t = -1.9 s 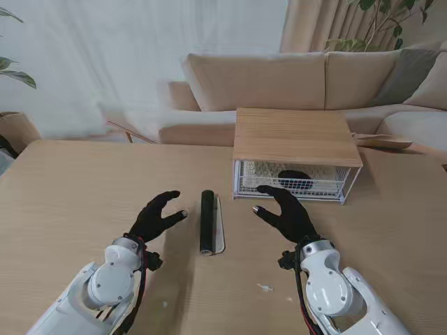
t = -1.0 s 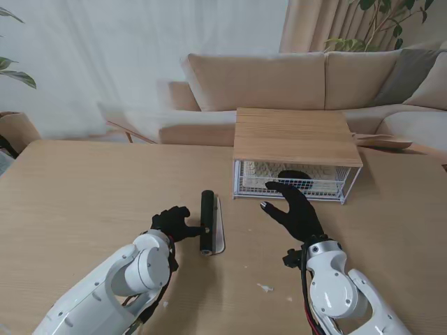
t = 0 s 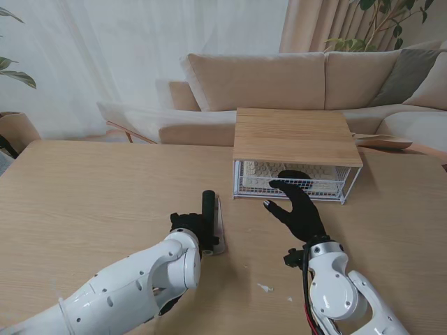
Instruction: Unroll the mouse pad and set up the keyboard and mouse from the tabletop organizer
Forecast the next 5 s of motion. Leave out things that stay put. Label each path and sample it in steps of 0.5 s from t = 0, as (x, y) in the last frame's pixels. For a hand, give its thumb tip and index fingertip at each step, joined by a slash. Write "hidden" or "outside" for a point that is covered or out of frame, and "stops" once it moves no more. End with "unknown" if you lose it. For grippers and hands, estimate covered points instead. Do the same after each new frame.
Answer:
printed mouse pad with black backing: (212, 223) (216, 228) (195, 225) (186, 216) (208, 208) (224, 209) (229, 214) (233, 219) (240, 232) (247, 246) (249, 253)
left hand: (218, 241)/(204, 221) (205, 244)/(203, 223) (180, 239)/(182, 216) (166, 229)/(170, 205) (187, 221)/(181, 199) (206, 225)/(197, 205) (212, 235)/(205, 217) (217, 244)/(212, 228) (214, 243)/(215, 230) (207, 239)/(217, 230) (219, 245)/(235, 231)
right hand: (265, 202)/(270, 184) (266, 201)/(271, 183) (262, 205)/(267, 186) (255, 211)/(261, 191) (237, 213)/(249, 204) (230, 209)/(244, 203) (235, 212)/(246, 205) (240, 215)/(247, 207) (246, 226)/(252, 216) (250, 238)/(257, 225) (251, 243)/(258, 229)

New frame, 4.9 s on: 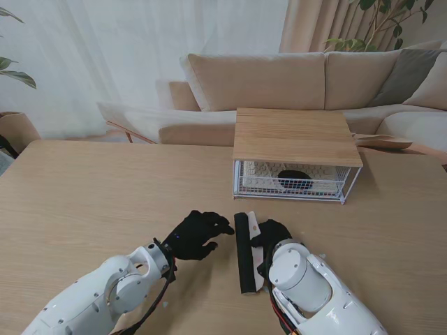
printed mouse pad with black backing: (249, 253) (249, 255) (248, 257) (247, 256) (245, 258) (243, 259) (241, 258) (237, 259) (253, 258) (285, 255) (320, 253)
left hand: (217, 245)/(233, 232) (231, 245)/(244, 223) (229, 244)/(244, 228) (218, 249)/(235, 233) (207, 253)/(227, 240) (201, 248)/(219, 236) (198, 247)/(214, 233) (195, 256)/(213, 248) (191, 239)/(201, 222) (187, 223)/(189, 199) (183, 217)/(181, 192)
right hand: (251, 243)/(258, 229) (249, 244)/(257, 230) (251, 245)/(258, 231) (252, 246)/(259, 233) (253, 247)/(260, 234) (254, 244)/(262, 233) (259, 241)/(267, 230) (265, 240)/(272, 230) (281, 241)/(290, 230) (311, 242)/(322, 229) (345, 243)/(356, 230)

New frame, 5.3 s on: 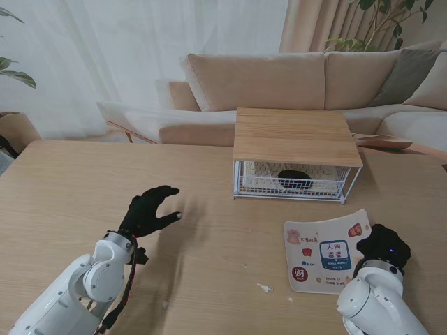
printed mouse pad with black backing: (332, 254) (343, 254) (352, 256) (361, 259) (363, 260) stops
left hand: (181, 215)/(179, 191) (180, 214)/(178, 191) (179, 214)/(177, 190) (179, 214)/(177, 189) (179, 212)/(177, 188) (179, 210)/(177, 186) (177, 206)/(174, 182) (175, 204)/(172, 180) stops
right hand: (358, 246)/(369, 233) (369, 246)/(380, 234) (375, 248)/(390, 232) (379, 251)/(401, 229) (357, 241)/(373, 216) (326, 226)/(332, 198) (290, 211)/(289, 183) (273, 198)/(271, 171) (271, 191)/(272, 168) (269, 190)/(272, 171) (271, 190)/(271, 173)

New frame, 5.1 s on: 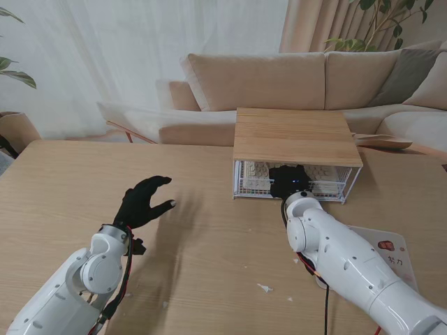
white wire drawer: (290, 171) (291, 174) (291, 178) (292, 182) (293, 186) (294, 192) (296, 197) (296, 201) (296, 204) stops
white keyboard: (290, 174) (290, 178) (291, 182) (291, 186) (292, 190) (292, 196) (293, 201) (294, 206) (294, 209) stops
black computer mouse: hidden hidden (296, 190) (297, 194) (298, 199) (299, 205) (300, 212) (301, 216) (301, 219) stops
right hand: (272, 190)/(271, 173) (271, 191)/(270, 176) (270, 197)/(269, 182) (271, 202)/(268, 187) (272, 207)/(269, 192) (272, 214)/(269, 199) (274, 220)/(270, 205) (274, 226)/(270, 210) (273, 229)/(269, 214) (270, 232)/(266, 216) (270, 233)/(266, 217)

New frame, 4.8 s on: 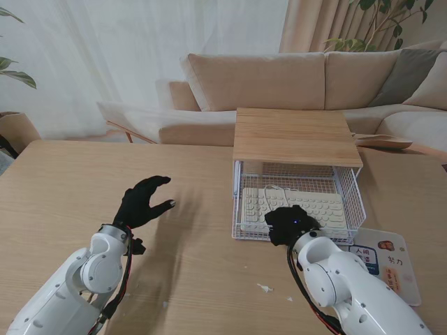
right hand: (270, 232)/(266, 217) (270, 235)/(266, 218) (270, 221)/(266, 201) (288, 216)/(281, 192) (293, 217)/(286, 195) (295, 218)/(288, 199) (295, 219)/(288, 201) (301, 221)/(291, 203) (300, 221)/(289, 202) (298, 222)/(285, 200) (300, 216)/(281, 193)

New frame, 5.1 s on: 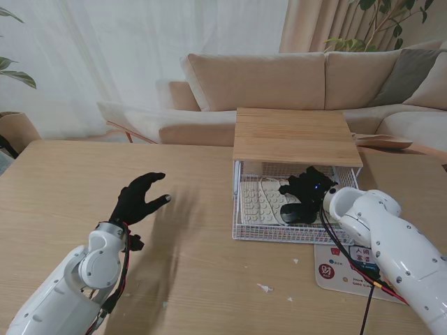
black computer mouse: (298, 214) (296, 211) (296, 211) (296, 211) (296, 208) (295, 204) (295, 204) (297, 202) (299, 194) (308, 187) (330, 186)
right hand: (300, 214)/(281, 191) (300, 216)/(284, 195) (299, 215)/(283, 194) (297, 222)/(281, 199) (296, 220)/(280, 199) (295, 216)/(278, 197) (295, 216)/(279, 196) (297, 214)/(280, 193) (299, 207)/(279, 186) (310, 200)/(288, 177) (330, 200)/(309, 173)

